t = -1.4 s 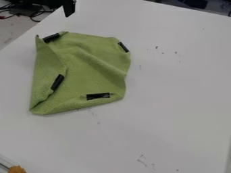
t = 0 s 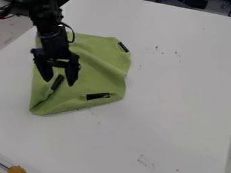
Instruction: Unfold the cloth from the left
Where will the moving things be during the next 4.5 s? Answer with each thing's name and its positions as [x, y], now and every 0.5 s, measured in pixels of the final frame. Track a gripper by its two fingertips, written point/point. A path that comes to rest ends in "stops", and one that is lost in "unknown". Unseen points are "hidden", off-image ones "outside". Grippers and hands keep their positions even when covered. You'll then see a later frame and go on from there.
green cloth with black tape: [79, 72] [79, 72] [79, 72] [78, 71] [74, 73] [68, 75] [64, 78] [61, 80] [54, 84] [53, 83]
black robot gripper: [48, 81]/[70, 86] [48, 84]/[66, 88] [47, 88]/[62, 90] [47, 87]/[55, 88] [32, 88]/[37, 89] [12, 89]/[18, 90] [0, 97]/[7, 98] [0, 105]/[8, 106] [0, 103]/[7, 106] [0, 93]/[5, 98]

